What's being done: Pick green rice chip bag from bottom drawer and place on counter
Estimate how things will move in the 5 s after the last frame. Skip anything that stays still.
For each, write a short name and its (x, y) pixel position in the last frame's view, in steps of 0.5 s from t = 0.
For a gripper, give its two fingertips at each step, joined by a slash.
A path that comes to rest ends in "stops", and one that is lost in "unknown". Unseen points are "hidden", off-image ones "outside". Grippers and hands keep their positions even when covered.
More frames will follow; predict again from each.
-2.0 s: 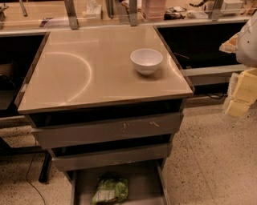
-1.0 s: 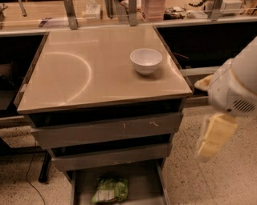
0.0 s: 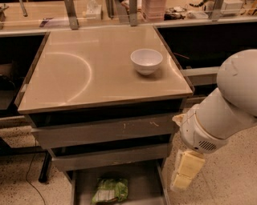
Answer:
robot gripper: (175, 189)/(173, 119) (161, 198)/(162, 135) (141, 203)/(147, 161) (129, 203)/(139, 163) (124, 203)/(136, 165) (121, 203)/(134, 166) (118, 203)/(131, 170) (116, 203)/(129, 169) (111, 202)/(123, 167) (108, 203)/(121, 170) (106, 203)/(116, 177)

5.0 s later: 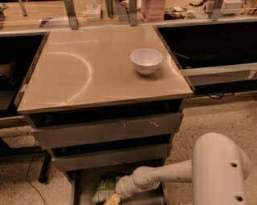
green rice chip bag: (110, 191) (110, 191) (110, 191) (110, 191) (110, 191) (110, 192) (108, 193) (108, 194) (107, 195) (107, 194) (108, 192)
robot gripper: (106, 203)/(116, 177) (105, 203)/(116, 179) (104, 203)/(116, 179) (104, 203)/(118, 176) (102, 203)/(117, 176) (100, 203)/(113, 176) (99, 203)/(110, 177) (98, 203)/(107, 181) (98, 201)/(103, 188) (99, 199)/(104, 188) (101, 194)/(106, 185)

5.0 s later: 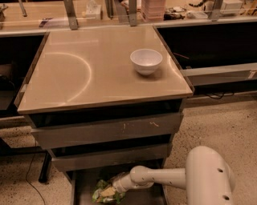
green rice chip bag: (108, 192) (115, 195) (120, 197) (124, 198) (124, 198) (122, 198) (122, 196) (117, 186) (107, 172) (100, 162) (103, 159)
robot gripper: (101, 194)/(106, 185) (108, 196)/(113, 187) (113, 198)/(118, 188) (116, 199)/(121, 189) (116, 200)/(120, 190) (114, 200)/(119, 190) (114, 198)/(118, 189) (107, 189)/(112, 180) (95, 176)/(101, 166) (88, 166)/(94, 155) (90, 162)/(96, 152)

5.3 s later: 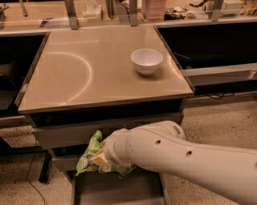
green rice chip bag: (105, 157) (98, 137) (95, 115) (92, 93) (89, 75) (87, 62) (85, 65) (84, 68) stops
robot gripper: (92, 160)/(98, 150) (85, 140)/(91, 130) (79, 118)/(85, 108) (74, 96)/(80, 87) (71, 78)/(77, 69) (70, 65)/(75, 56) (70, 67)/(76, 58) (70, 70)/(76, 61) (71, 72)/(76, 62) (71, 72)/(76, 60) (70, 78)/(75, 58)

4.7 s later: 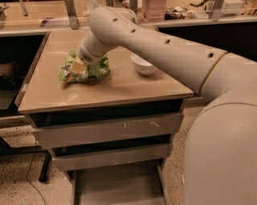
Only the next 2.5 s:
robot gripper: (71, 72)/(76, 60) (69, 81)/(74, 57) (69, 84)/(74, 56) (65, 74)/(70, 43) (63, 50)/(67, 17) (62, 34)/(66, 0)

